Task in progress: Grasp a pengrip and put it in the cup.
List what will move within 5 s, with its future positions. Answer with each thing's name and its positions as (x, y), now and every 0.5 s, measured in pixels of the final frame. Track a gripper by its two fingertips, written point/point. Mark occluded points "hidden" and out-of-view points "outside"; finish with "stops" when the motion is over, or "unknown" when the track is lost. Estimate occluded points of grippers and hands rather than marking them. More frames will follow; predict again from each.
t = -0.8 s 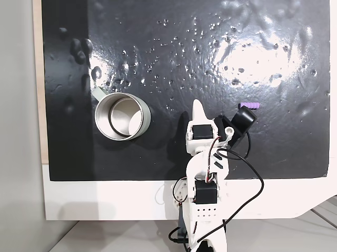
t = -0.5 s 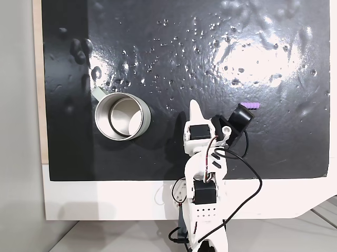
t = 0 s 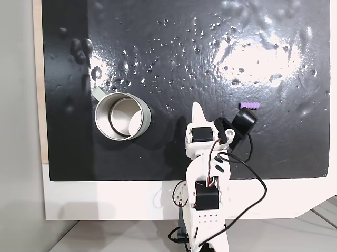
purple pen grip: (250, 106) (250, 106) (250, 106) (250, 106) (250, 106) (251, 106) (253, 107) (256, 98) hidden hidden hidden
gripper: (202, 104)/(202, 104) (255, 104)/(257, 97) (257, 117)/(261, 102) (257, 122)/(258, 107) (254, 120)/(255, 107) (249, 115)/(249, 113) (253, 112)/(253, 112) (259, 99)/(259, 98) (193, 85)/(193, 84) (120, 101)/(120, 101) (116, 122)/(111, 118)

